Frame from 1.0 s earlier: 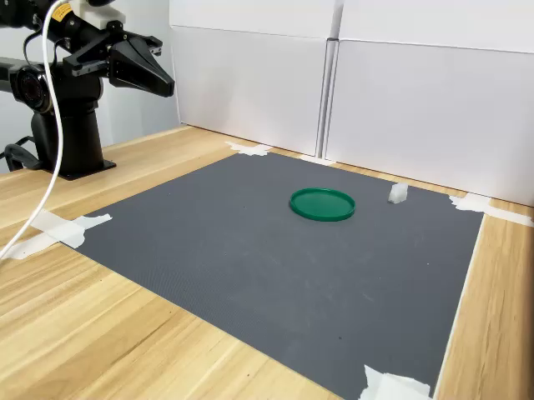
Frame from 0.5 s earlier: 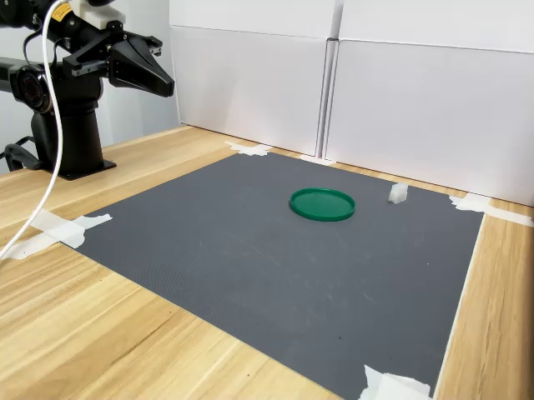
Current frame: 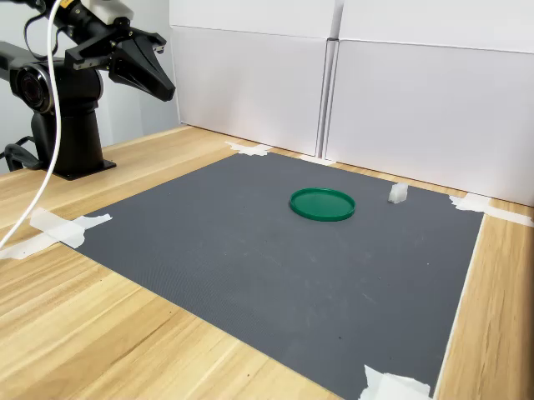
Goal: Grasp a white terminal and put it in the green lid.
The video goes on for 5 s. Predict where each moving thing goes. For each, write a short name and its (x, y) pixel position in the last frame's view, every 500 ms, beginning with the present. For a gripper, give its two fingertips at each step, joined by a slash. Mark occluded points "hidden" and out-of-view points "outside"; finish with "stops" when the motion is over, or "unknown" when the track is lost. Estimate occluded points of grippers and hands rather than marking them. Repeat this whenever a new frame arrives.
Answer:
black robot gripper: (169, 95)/(172, 93) (218, 54)/(222, 52) (316, 14)/(320, 12) (379, 38)/(384, 35) (385, 75)/(395, 73) (376, 98)/(403, 97) (381, 123)/(410, 125) (385, 148)/(417, 154) (387, 170)/(419, 180) (383, 189)/(415, 200) (387, 192)/(403, 197)

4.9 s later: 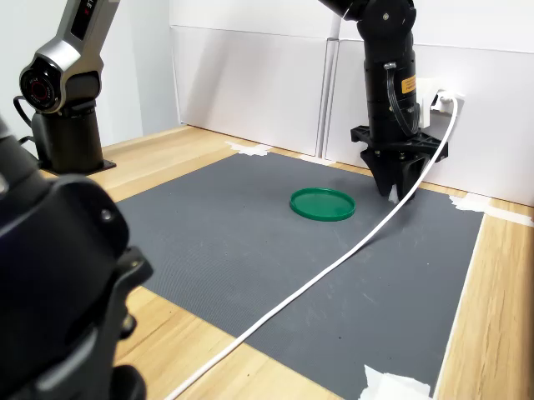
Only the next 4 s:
white terminal block: (397, 193) (390, 183) (356, 182) (322, 180) (309, 194) (315, 194) (318, 194) stops
black robot gripper: (388, 194)/(405, 199) (385, 185)/(397, 190) (352, 184)/(363, 188) (319, 182)/(329, 187) (305, 197)/(315, 201) (311, 194)/(322, 197) outside outside outside

